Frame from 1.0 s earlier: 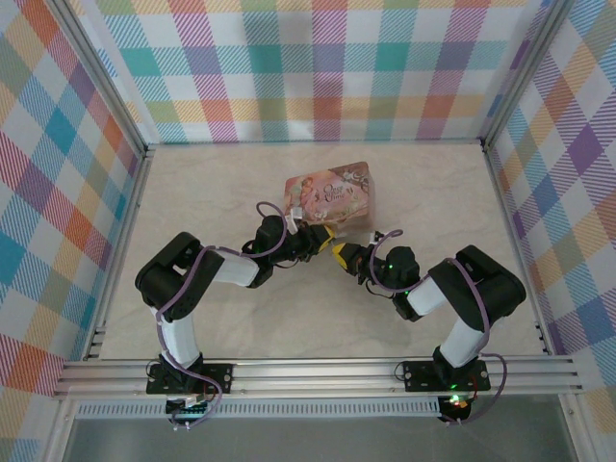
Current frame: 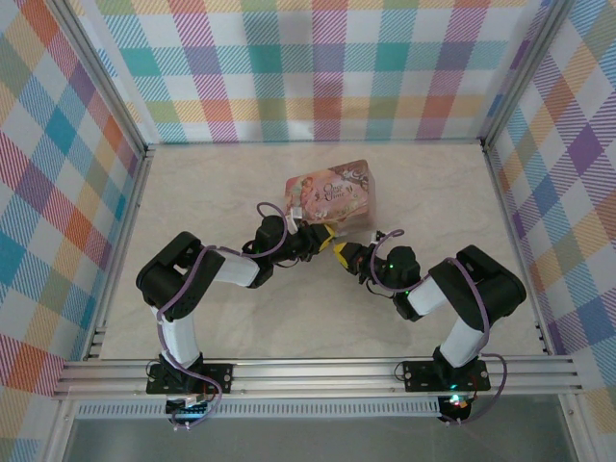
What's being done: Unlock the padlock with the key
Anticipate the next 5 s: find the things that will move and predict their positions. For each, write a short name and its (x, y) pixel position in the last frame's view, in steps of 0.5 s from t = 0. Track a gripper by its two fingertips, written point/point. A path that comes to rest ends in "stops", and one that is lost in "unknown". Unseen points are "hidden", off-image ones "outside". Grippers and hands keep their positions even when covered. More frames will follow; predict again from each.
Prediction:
pink illustrated tin box: (330, 198) (332, 198) (334, 198) (336, 198) (335, 198) (331, 200) (332, 210) (334, 212) stops
robot's right gripper: (337, 247)/(337, 247) (337, 246)/(337, 247) (338, 245)/(338, 245) (342, 242)/(342, 242) (339, 237)/(339, 237) (336, 237)/(335, 244) (347, 258)/(350, 265) (344, 257)/(356, 257) (334, 258)/(346, 253) (329, 255)/(339, 250) (332, 254)/(332, 253)

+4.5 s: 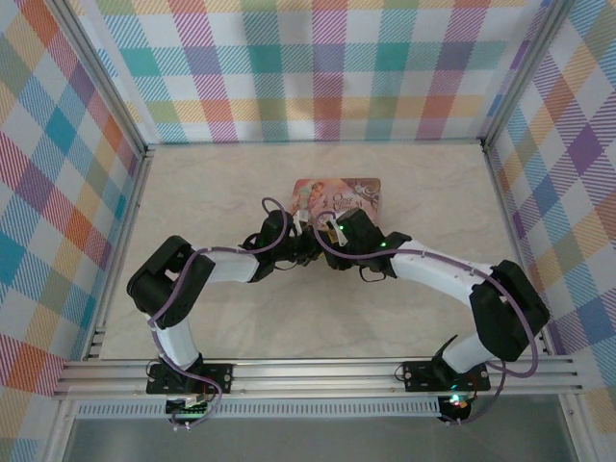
pink illustrated tin box: (336, 213) (334, 216) (331, 219) (331, 220) (330, 220) (330, 224) (334, 229) stops
robot's left gripper: (334, 244)/(335, 243) (332, 246)/(334, 243) (312, 255)/(321, 246) (276, 227)/(288, 217) (277, 208)/(291, 198) (284, 212)/(297, 203) (288, 212)/(300, 203) (271, 217)/(283, 206) (245, 226)/(260, 212) (235, 237)/(252, 223) (229, 241)/(253, 222)
robot's right gripper: (329, 255)/(339, 250) (332, 254)/(332, 254) (325, 266)/(325, 266) (324, 269)/(325, 269) (326, 270)/(326, 269) (317, 265)/(318, 265) (309, 265)/(310, 264) (300, 260)/(300, 259) (287, 278)/(288, 277) (279, 298)/(279, 298) (278, 280)/(292, 264)

